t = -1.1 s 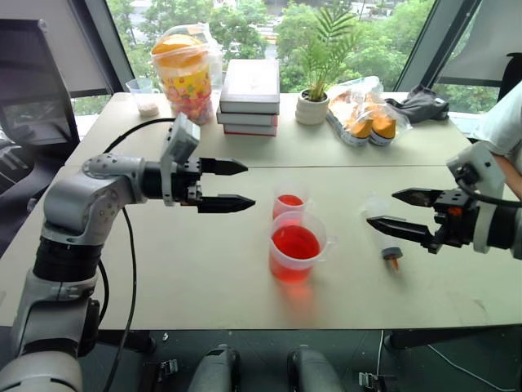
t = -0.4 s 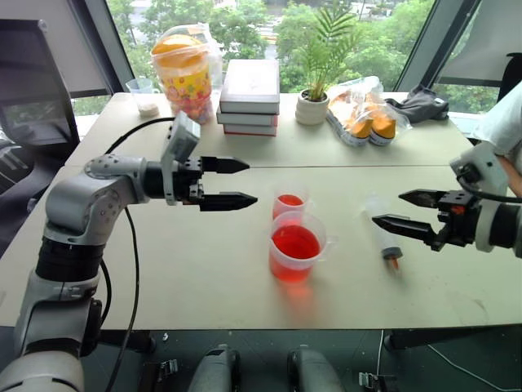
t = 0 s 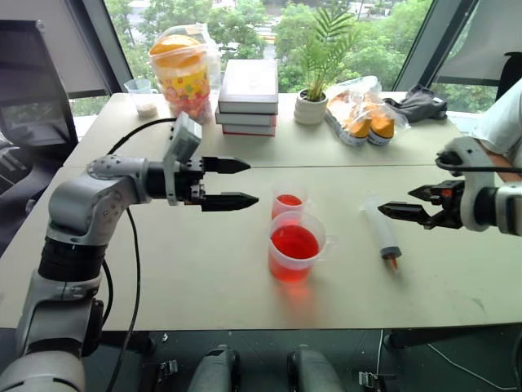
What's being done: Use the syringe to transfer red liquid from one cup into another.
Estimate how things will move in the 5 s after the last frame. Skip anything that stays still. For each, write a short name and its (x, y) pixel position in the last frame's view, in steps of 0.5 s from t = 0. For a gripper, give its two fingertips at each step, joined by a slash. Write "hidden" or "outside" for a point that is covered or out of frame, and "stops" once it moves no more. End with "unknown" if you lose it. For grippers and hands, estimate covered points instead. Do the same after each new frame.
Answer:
large clear plastic syringe: (383, 229) (383, 229) (381, 203) (349, 121) (307, 191) (300, 205) (298, 206) (298, 202) (298, 199) (294, 198) (317, 104)
left gripper: (251, 167)/(259, 199) (256, 169)/(265, 202) (253, 169)/(263, 203) (256, 163)/(264, 197) (270, 158)/(274, 193) (300, 158)/(304, 193) (307, 158)/(310, 178) (307, 153)/(309, 165) (307, 147)/(308, 153) (287, 122)/(293, 158) (245, 123)/(256, 154)
right gripper: (378, 207)/(408, 193) (362, 223)/(385, 212) (361, 200)/(376, 187) (330, 119)/(354, 109) (289, 195)/(312, 182) (283, 208)/(304, 195) (281, 210)/(303, 197) (281, 208)/(303, 195) (281, 207)/(303, 194) (278, 208)/(299, 193) (294, 118)/(323, 104)

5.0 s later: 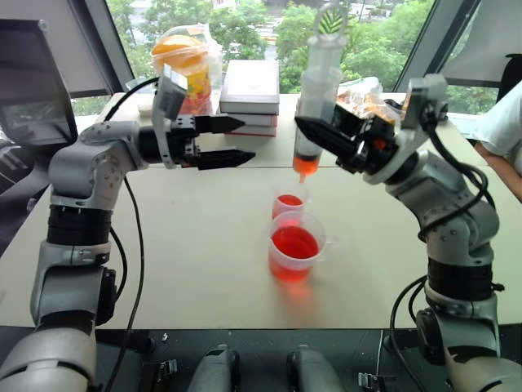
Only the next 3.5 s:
large clear plastic syringe: (317, 104) (294, 148) (293, 151) (293, 154) (292, 158) (296, 150) (316, 126) (372, 166)
left gripper: (245, 123)/(256, 154) (265, 99)/(280, 128) (292, 95)/(299, 106) (290, 101)/(298, 108) (288, 112)/(296, 122) (281, 115)/(290, 135) (253, 127)/(264, 158) (254, 158)/(265, 188)
right gripper: (294, 118)/(323, 104) (278, 155)/(297, 144) (278, 160)/(297, 147) (277, 163)/(297, 149) (276, 160)/(296, 147) (279, 149)/(300, 137) (299, 124)/(322, 114) (355, 162)/(376, 152)

